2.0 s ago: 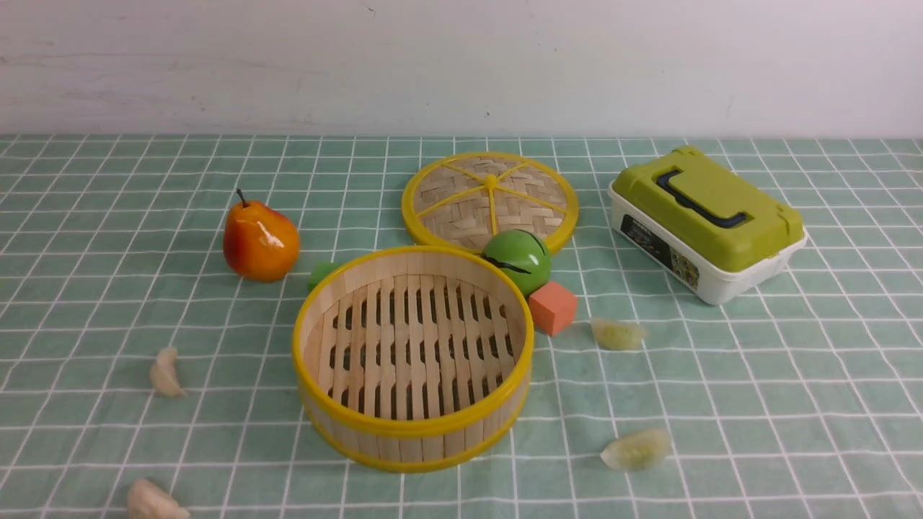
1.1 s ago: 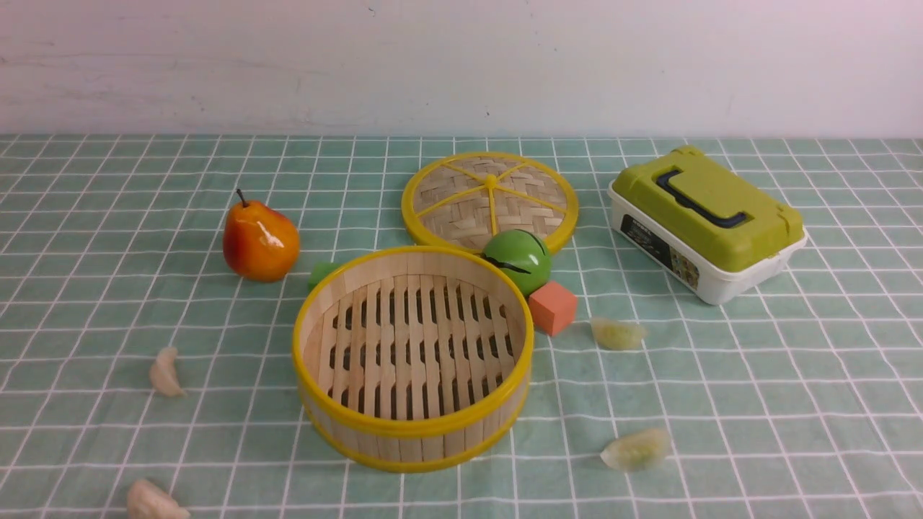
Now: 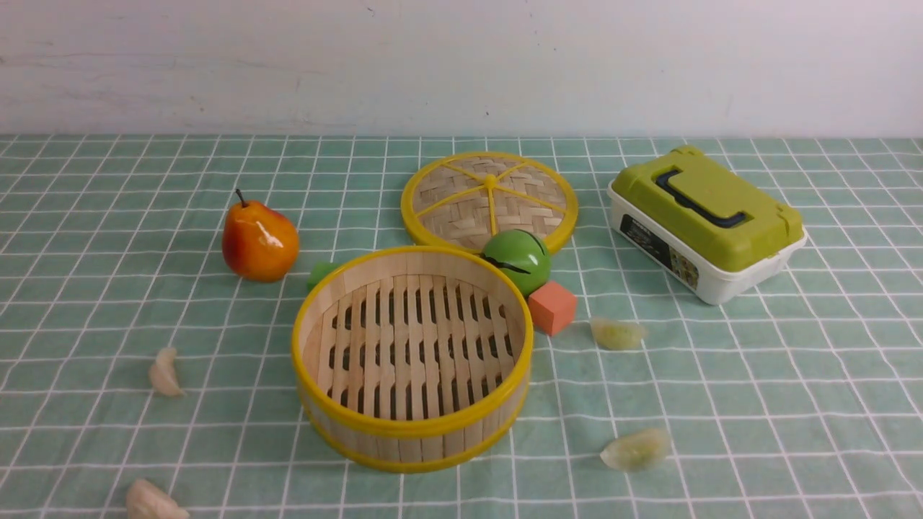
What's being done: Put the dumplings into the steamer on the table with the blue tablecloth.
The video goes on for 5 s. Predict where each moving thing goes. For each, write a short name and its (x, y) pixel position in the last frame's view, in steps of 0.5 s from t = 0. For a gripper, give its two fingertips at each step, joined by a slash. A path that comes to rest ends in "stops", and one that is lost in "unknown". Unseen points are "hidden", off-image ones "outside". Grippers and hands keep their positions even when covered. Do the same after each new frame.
white dumpling: (166, 373) (166, 373) (166, 364) (168, 341) hidden (381, 320) stops
white dumpling: (154, 503) (154, 503) (154, 503) (154, 503) (154, 503) (154, 503) (154, 503) (157, 505) (163, 506) (170, 493) (170, 493)
robot's left gripper: outside (38, 262)/(38, 262) (128, 341)/(168, 330) (148, 380)/(173, 374) (331, 253)/(351, 251) (363, 328)/(399, 321) (205, 348)/(262, 341) (137, 489)/(193, 462) (147, 493)/(169, 484) (214, 399)/(214, 399) (145, 453)/(179, 447)
robot's right gripper: outside outside outside outside outside outside outside outside (921, 508)/outside stops

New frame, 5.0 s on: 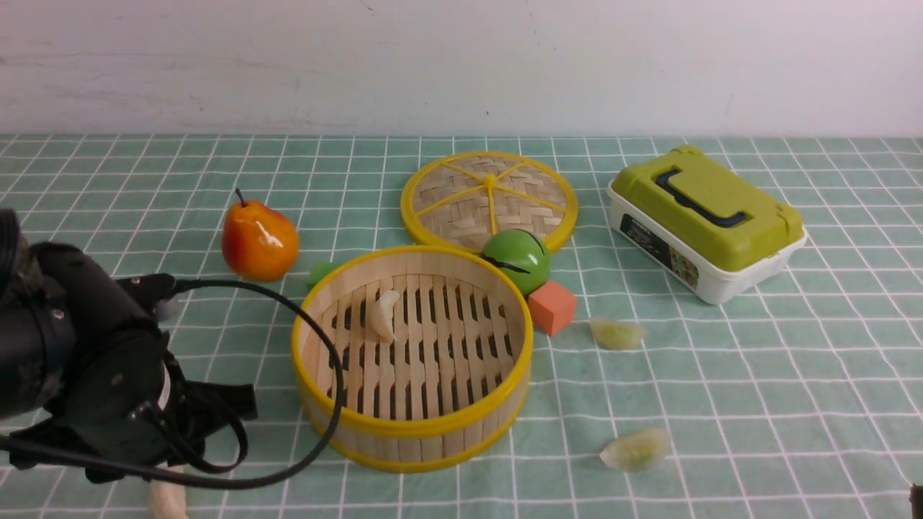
white dumpling: (170, 493) (183, 506) (331, 351) (417, 314) (431, 319) (431, 319) (431, 319) (431, 319) hidden hidden (431, 319)
pale green dumpling: (617, 334) (617, 334) (617, 334) (617, 334) (617, 334) (618, 335) (623, 339) (548, 283) (408, 373) stops
robot's left gripper: (145, 453)/(179, 447) (161, 497)/(200, 488) (313, 302)/(344, 298) (410, 309)/(435, 309) (394, 253)/(440, 255) (238, 207)/(258, 209) (7, 516)/outside outside outside outside outside
robot's right gripper: (921, 504)/outside (921, 505)/outside (919, 500)/outside outside (792, 517)/(837, 505) (636, 339)/(661, 319) (607, 354)/(616, 338) (523, 283)/(540, 278) (385, 366)/(410, 363) (433, 297)/(474, 271) (616, 452)/(624, 407)

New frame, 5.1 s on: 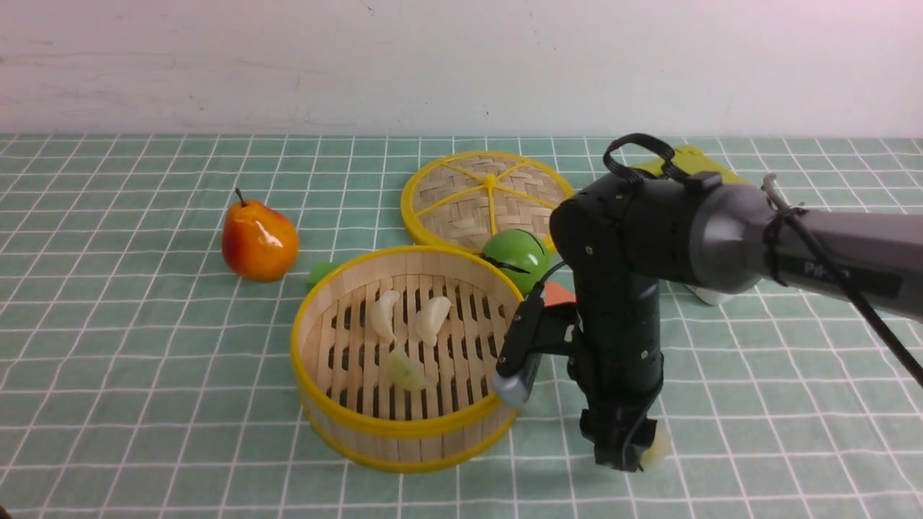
pale green dumpling: (639, 450) (578, 419) (518, 387) (457, 356) (457, 353) stops
robot's right gripper: (621, 464)/(628, 421) (632, 456)/(641, 435) (494, 331)/(510, 320) (450, 357)/(468, 351) (472, 317)/(507, 301) (737, 84)/(737, 84) (805, 429)/(805, 428) (890, 438)/(892, 437) outside outside outside

